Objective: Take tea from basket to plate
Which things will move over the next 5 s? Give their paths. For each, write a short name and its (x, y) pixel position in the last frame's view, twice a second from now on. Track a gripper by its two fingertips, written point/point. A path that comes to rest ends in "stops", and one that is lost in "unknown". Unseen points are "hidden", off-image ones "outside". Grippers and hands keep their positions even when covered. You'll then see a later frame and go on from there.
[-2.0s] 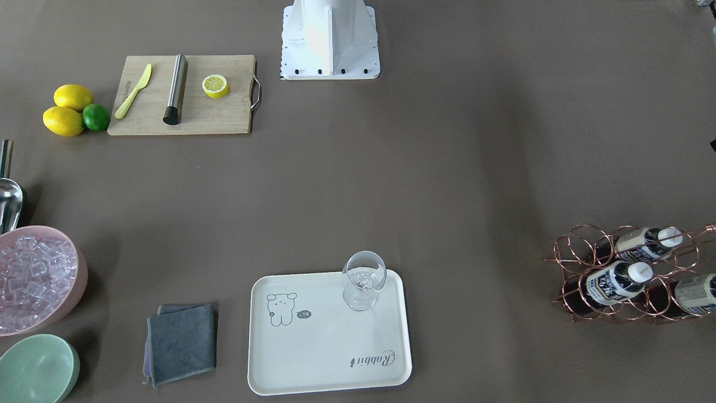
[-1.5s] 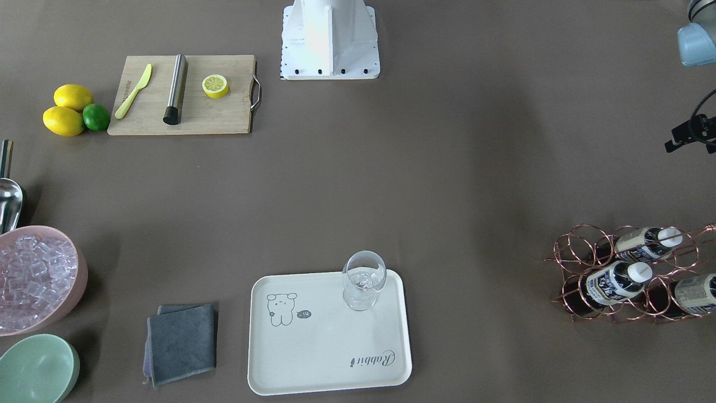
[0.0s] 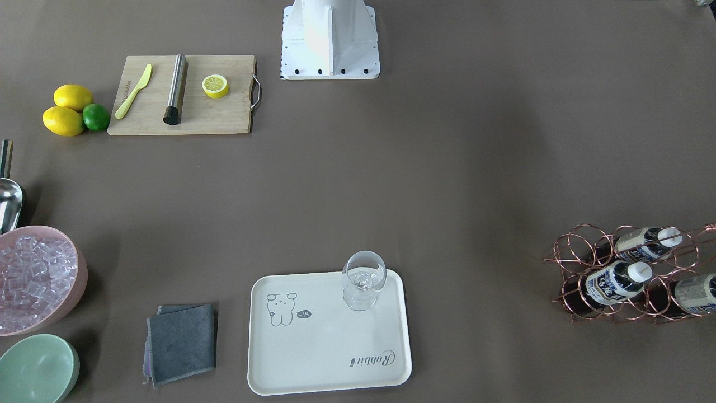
robot's right gripper: outside outside outside outside outside (36, 153)/outside (78, 163)/(18, 189) (97, 175)/(38, 202) (107, 174)/(50, 201) (112, 173)/(56, 201) (111, 174)/(56, 201)

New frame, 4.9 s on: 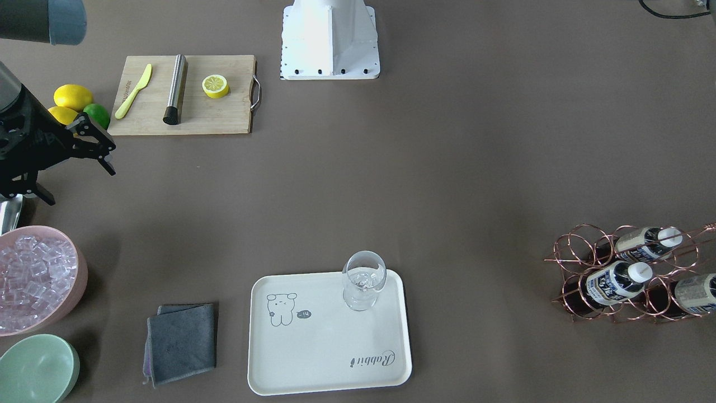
copper wire basket: (633, 272) (628, 256) (622, 239) (594, 218) (519, 185) (449, 155) (415, 146) (399, 149) (382, 151) (371, 156) (360, 161)
tea bottle with white cap: (606, 287) (603, 274) (599, 261) (570, 242) (491, 208) (418, 179) (383, 170) (365, 170) (347, 170) (335, 175) (324, 179)
tea bottle with white cap: (637, 246) (631, 230) (625, 213) (596, 191) (521, 157) (451, 127) (416, 121) (398, 124) (381, 128) (369, 133) (357, 138)
tea bottle with white cap: (690, 296) (688, 276) (685, 257) (659, 233) (583, 200) (513, 169) (475, 160) (455, 160) (434, 160) (422, 166) (409, 172)
robot's left gripper: outside outside outside (689, 121)/(698, 133) (617, 97)/(625, 109) (496, 88)/(502, 99) (448, 77)/(452, 88) (423, 75)/(426, 86) (386, 82)/(388, 92) (366, 94)/(368, 103) (359, 100)/(360, 110)

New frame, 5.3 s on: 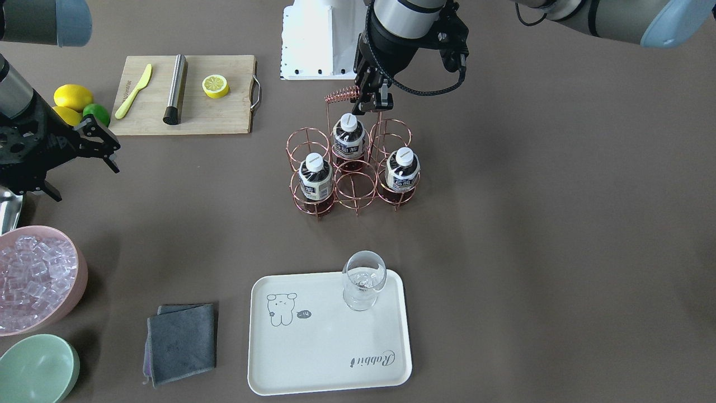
robot's left gripper: (355, 106)/(357, 115) (356, 107)/(358, 116) (358, 106)/(359, 116) (360, 107)/(362, 117) (366, 110)/(368, 119) (372, 110)/(374, 120) (373, 108)/(375, 118) (372, 111)/(374, 121) stops
robot's right gripper: (117, 170)/(64, 196) (118, 168)/(65, 194) (135, 165)/(85, 197) (189, 152)/(146, 189) (267, 126)/(231, 163) (296, 115)/(266, 151) (299, 125)/(276, 152) (303, 137)/(290, 153) (307, 141)/(295, 156) (322, 139)/(301, 165) (330, 145)/(309, 174)

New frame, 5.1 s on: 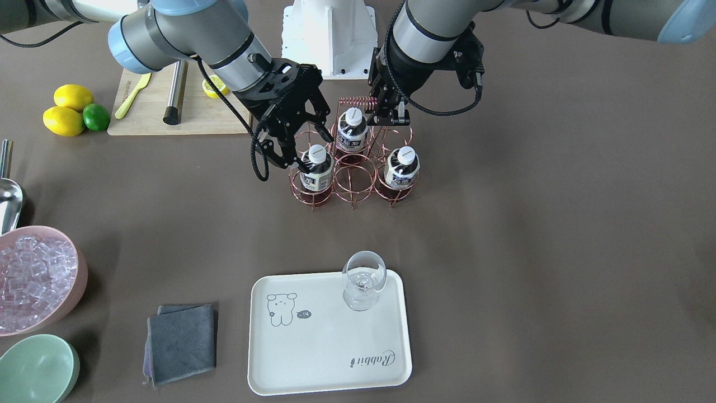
tea bottle with white cap: (317, 175) (315, 175) (313, 176) (314, 175) (314, 172) (315, 164) (315, 156) (314, 149) (311, 143) (304, 144) (291, 154)
robot's right gripper: (330, 146)/(309, 174) (328, 146)/(306, 174) (330, 146)/(312, 171) (326, 146)/(308, 170) (323, 152)/(313, 165) (322, 148)/(312, 161) (322, 134)/(312, 148) (322, 116)/(313, 131) (317, 108)/(308, 123) (304, 112)/(293, 127) (293, 115)/(282, 131)

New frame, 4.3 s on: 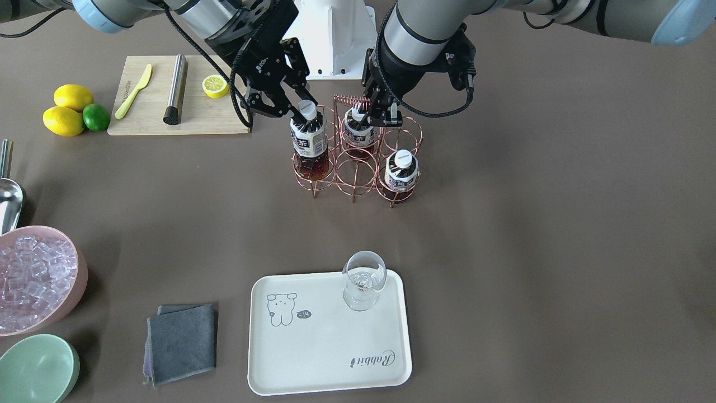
copper wire basket: (357, 153) (355, 157) (353, 160) (352, 161) (380, 158) (448, 159) (533, 167) (614, 177) (634, 205) (651, 234) (662, 265)
tea bottle with white cap: (310, 140) (297, 149) (284, 159) (272, 186) (268, 249) (276, 305) (286, 317) (296, 329) stops
tea bottle with white cap: (358, 130) (353, 133) (349, 136) (349, 137) (380, 134) (450, 134) (537, 142) (620, 152) (641, 181) (660, 211) (675, 241)
tea bottle with white cap: (401, 175) (399, 173) (398, 170) (400, 172) (434, 170) (506, 171) (591, 180) (672, 191) (690, 224) (705, 256) (714, 287)
robot's left gripper: (365, 115)/(367, 125) (365, 115)/(367, 125) (365, 112)/(367, 122) (373, 111)/(375, 121) (414, 88)/(416, 99) (509, 85)/(513, 96) (635, 102)/(641, 113) outside outside outside outside
robot's right gripper: (308, 110)/(298, 125) (300, 113)/(289, 129) (282, 126)/(269, 142) (266, 176)/(250, 193) (265, 244)/(247, 262) (275, 289)/(256, 306) (281, 314)/(261, 330) (299, 314)/(281, 329) (294, 313)/(276, 328) stops

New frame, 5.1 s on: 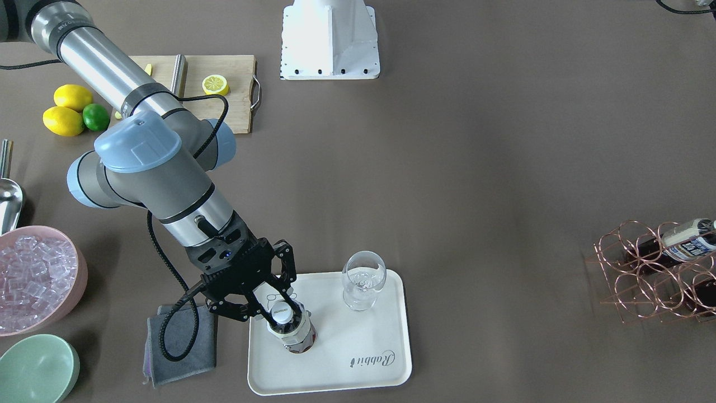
copper wire basket: (663, 270) (659, 257) (657, 250) stops
tea bottle with white cap: (677, 245) (676, 235) (676, 228) stops
tea bottle with white cap: (715, 292) (715, 282) (715, 276) stops
robot's right gripper: (292, 310)/(275, 324) (301, 299)/(268, 325) (306, 281)/(260, 320) (263, 250)/(214, 289) (146, 210)/(93, 250) outside outside outside outside stops

